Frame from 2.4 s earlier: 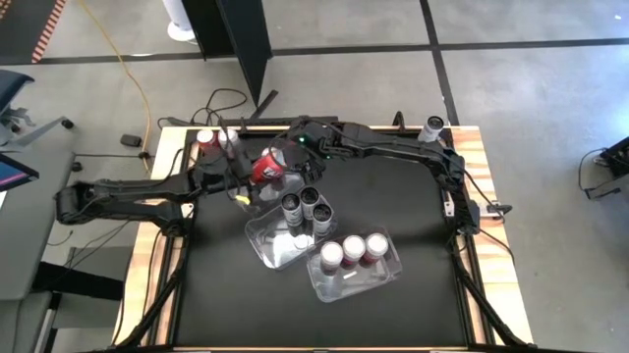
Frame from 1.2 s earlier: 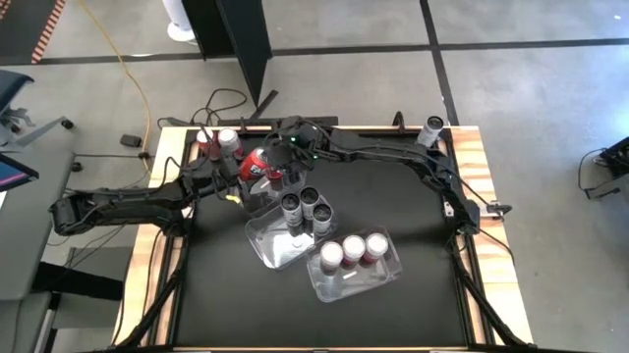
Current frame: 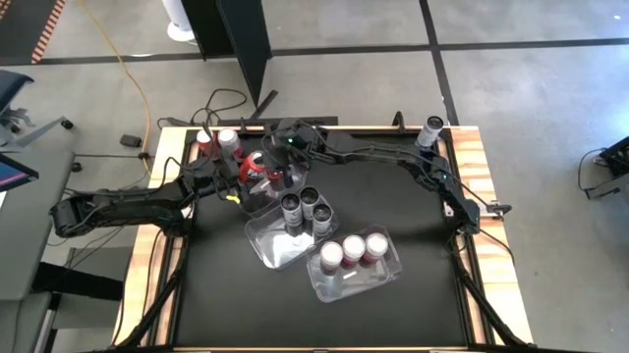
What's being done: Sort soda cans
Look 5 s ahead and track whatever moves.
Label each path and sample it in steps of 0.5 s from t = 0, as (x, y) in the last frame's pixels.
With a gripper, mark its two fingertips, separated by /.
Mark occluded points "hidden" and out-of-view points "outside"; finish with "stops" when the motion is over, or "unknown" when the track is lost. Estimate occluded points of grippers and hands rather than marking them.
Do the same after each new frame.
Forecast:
right gripper: (262, 176)/(254, 157) (271, 191)/(250, 169) (273, 191)/(254, 171) (275, 190)/(259, 171) stops

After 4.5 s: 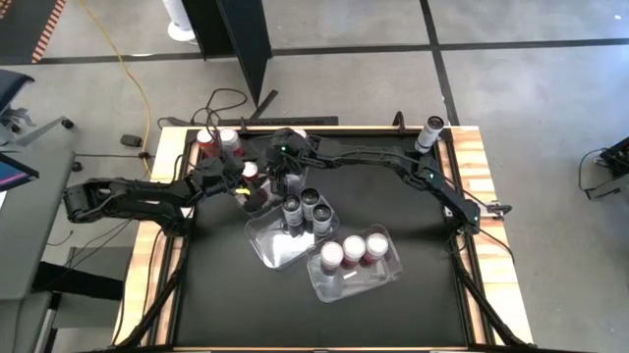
left gripper: (261, 181)/(255, 166) (260, 184)/(258, 165) (258, 186)/(260, 164) (251, 185)/(259, 161) (251, 181)/(265, 154) (250, 179)/(259, 154) (250, 175)/(255, 150) (256, 172)/(262, 147) (269, 165)/(274, 143) (285, 158)/(284, 137) (297, 153)/(292, 132)
right gripper: (277, 191)/(259, 171) (277, 189)/(259, 168) (277, 187)/(259, 166) (280, 181)/(259, 159) (286, 156)/(262, 136) (314, 147)/(296, 120) (368, 134)/(371, 106) (391, 134)/(402, 117) (401, 131)/(425, 124) (405, 123)/(433, 118) (408, 119)/(440, 115)

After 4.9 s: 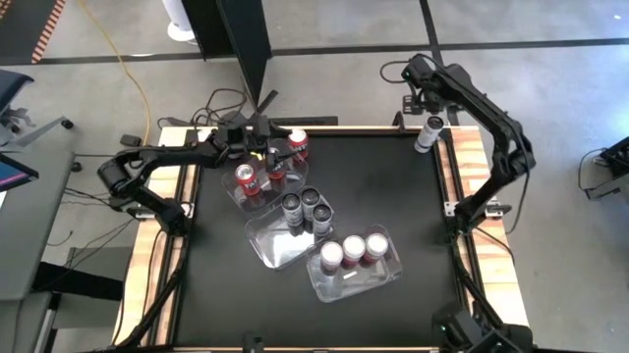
slim silver can with black top: (429, 134) (429, 134) (429, 134) (429, 134) (429, 134) (429, 134) (429, 134) (427, 135) (426, 135) (412, 134) hidden
right gripper: (408, 117)/(439, 113) (409, 127)/(441, 126) (409, 130)/(442, 128) (410, 133)/(442, 132) (410, 134)/(442, 134) (412, 138)/(442, 139) (414, 139)/(440, 144) (414, 139)/(438, 145) (414, 139)/(435, 145) (402, 141)/(419, 148) (372, 146)/(384, 133)

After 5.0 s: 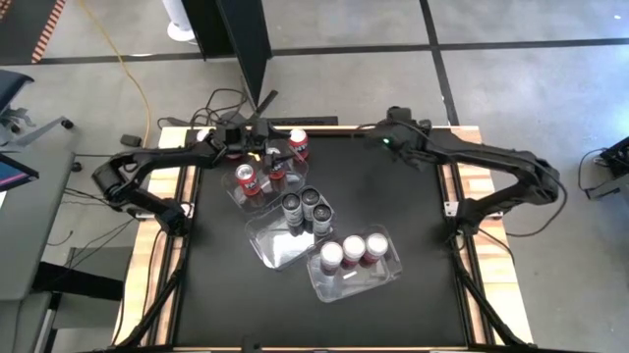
slim silver can with black top: hidden (347, 151) (313, 211) (303, 221) (300, 224) (299, 226) (297, 227) stops
left gripper: (295, 155)/(291, 134) (293, 157)/(289, 136) (293, 158)/(289, 137) (292, 160)/(289, 139) (292, 162)/(289, 140) (293, 167)/(292, 144) (269, 195)/(267, 171) (265, 215)/(273, 194) (270, 237)/(276, 215) (275, 250)/(281, 229) (281, 238)/(284, 223)
right gripper: (372, 146)/(384, 133) (349, 163)/(350, 140) (311, 224)/(311, 202) (302, 233)/(300, 213) (300, 236)/(297, 216) (299, 237)/(296, 217) (297, 239)/(294, 219) stops

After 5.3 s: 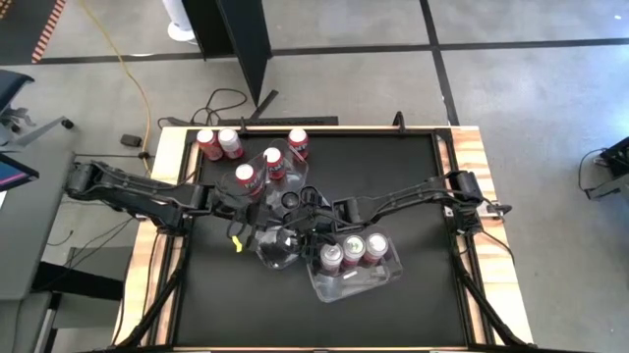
left gripper: (285, 232)/(285, 217) (287, 231)/(287, 215) (291, 232)/(290, 216) (293, 232)/(291, 217) (293, 232)/(291, 218) (293, 232)/(291, 218) (291, 232)/(289, 215) (287, 230)/(286, 212) (273, 214)/(274, 195) (258, 179)/(260, 159) (249, 143)/(263, 131)
right gripper: (292, 238)/(295, 219) (292, 238)/(295, 219) (292, 238)/(295, 219) (290, 240)/(297, 218) (285, 243)/(302, 221) (282, 248)/(306, 228) (283, 255)/(310, 234) (285, 256)/(311, 235) (287, 254)/(310, 231) (289, 244)/(302, 216) (303, 217)/(302, 185)

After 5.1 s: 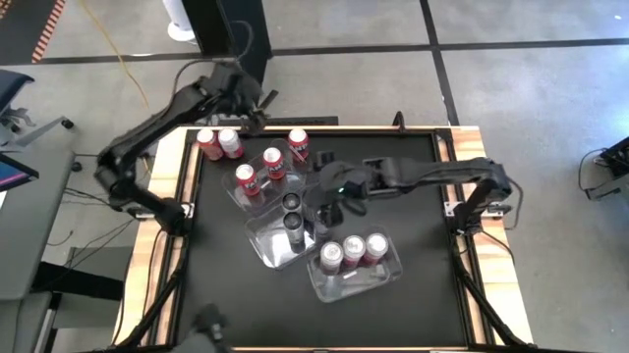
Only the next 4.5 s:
red soda can: (299, 144) (299, 144) (299, 144) (299, 144) (299, 144) (299, 144) (299, 144) (300, 144) (295, 120) (277, 125)
left gripper: (248, 136)/(264, 126) (274, 138)/(289, 130) (276, 141)/(293, 133) (279, 143)/(297, 136) (282, 148)/(302, 139) (288, 154)/(306, 144) (292, 156)/(308, 147) (293, 155)/(308, 147) (289, 132)/(304, 124) (269, 134)/(285, 125)
right gripper: (307, 211)/(304, 178) (333, 187)/(338, 151) (335, 186)/(339, 150) (337, 184)/(341, 149) stops

